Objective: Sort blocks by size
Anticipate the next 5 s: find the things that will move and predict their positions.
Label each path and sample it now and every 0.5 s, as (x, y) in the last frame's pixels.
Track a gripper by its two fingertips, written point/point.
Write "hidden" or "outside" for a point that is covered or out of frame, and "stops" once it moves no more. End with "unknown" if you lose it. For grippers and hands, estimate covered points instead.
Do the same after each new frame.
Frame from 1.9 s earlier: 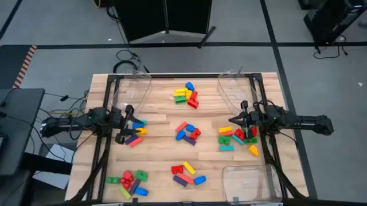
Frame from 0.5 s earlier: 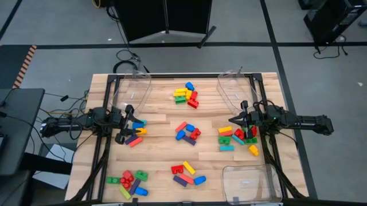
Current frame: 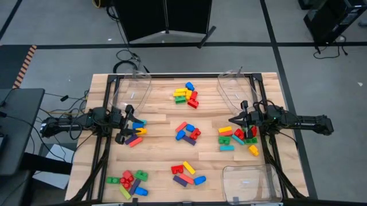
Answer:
robot's right gripper: (228, 120)/(228, 119) (228, 120)/(228, 119) (228, 120)/(228, 119) (228, 120)/(228, 119) (228, 120)/(228, 119) (228, 120)/(228, 119) (228, 120)/(228, 119) (228, 120)/(228, 119) (228, 120)/(228, 119) (229, 120)/(228, 119) (232, 114)/(232, 113)

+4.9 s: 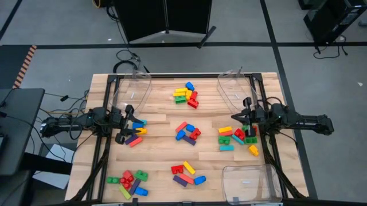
robot's right gripper: (231, 116)/(231, 115) (230, 106)/(230, 105) (221, 107)/(222, 106) (216, 117)/(216, 114) (218, 126)/(219, 118) (223, 137)/(224, 129) (225, 143)/(225, 136) (224, 144)/(225, 137) stops

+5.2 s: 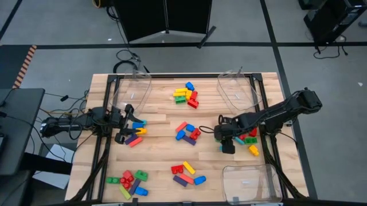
green toy brick: (221, 138) (218, 125) hidden hidden hidden (235, 99) stops
robot's left gripper: (144, 124)/(141, 132) (144, 124)/(141, 132) (144, 124)/(141, 132) (144, 124)/(141, 132) (144, 124)/(141, 132) (144, 124)/(141, 132) (144, 124)/(141, 132) (144, 124)/(141, 132) (144, 124)/(141, 132) (144, 124)/(141, 132) (141, 114)/(140, 122)
robot's right gripper: (221, 143)/(221, 137) (219, 131)/(219, 124) (224, 94)/(227, 89) (234, 92)/(239, 89) (233, 101)/(238, 98) (232, 99)/(238, 95) (237, 95)/(242, 92) (239, 101)/(239, 101) (228, 120)/(228, 120) (220, 127)/(220, 127) (218, 121)/(218, 121)

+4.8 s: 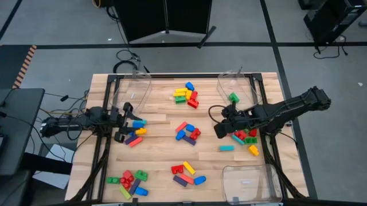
salmon-red rectangular block: (136, 142) (136, 142) (136, 142) hidden hidden hidden hidden (136, 142) (137, 143) (139, 145) (143, 146)
robot's left gripper: (143, 120)/(141, 128) (141, 111)/(140, 119) (146, 109)/(147, 117) (159, 110)/(161, 118) (151, 127)/(153, 134) (135, 138)/(140, 144) (133, 143)/(138, 147) (134, 143)/(139, 147) (135, 144)/(138, 147) (138, 149)/(140, 151) (143, 153)/(145, 154)
robot's right gripper: (219, 124)/(219, 124) (218, 119)/(218, 119) (215, 115)/(215, 115) (215, 117)/(215, 116) (215, 117)/(215, 116) (214, 117)/(215, 116) stops

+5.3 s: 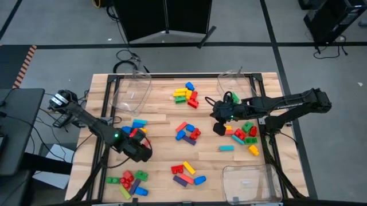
salmon-red rectangular block: (144, 144) (150, 120) (135, 94) (134, 88) (135, 88) (136, 88) (136, 94) (136, 97) hidden hidden hidden
robot's left gripper: (142, 146)/(145, 148) (146, 121)/(148, 124) (131, 97)/(134, 98) (132, 93)/(135, 94) (133, 94)/(136, 95) (132, 94)/(136, 95) (132, 93)/(136, 96) (132, 93)/(137, 95) (131, 92)/(137, 95) (134, 87)/(139, 91) (149, 99)/(152, 105)
robot's right gripper: (210, 116)/(210, 115) (206, 115)/(206, 114) (205, 113)/(205, 112) (205, 111)/(205, 111) (205, 111)/(205, 110) (205, 111)/(205, 110) (205, 111)/(205, 110) (205, 111)/(205, 110) (205, 111)/(205, 110) (205, 111)/(205, 110) (201, 106)/(201, 106)

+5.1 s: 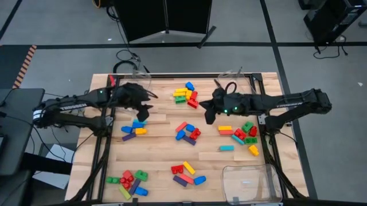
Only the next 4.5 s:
red toy brick: (193, 104) (193, 104) (193, 104) (193, 104) (193, 104) (193, 103) (194, 103) (202, 94) (221, 74) (236, 86)
robot's left gripper: (151, 101)/(153, 107) (154, 107)/(156, 113) (157, 111)/(158, 118) (151, 116)/(151, 123) stops
robot's right gripper: (199, 103)/(199, 102) (197, 93)/(198, 93) (185, 90)/(185, 90) (193, 101)/(196, 99) (191, 105)/(197, 99) (190, 109)/(197, 103) (192, 108)/(195, 105) (195, 103)/(199, 99) (217, 78)/(222, 75) (234, 90)/(239, 89)

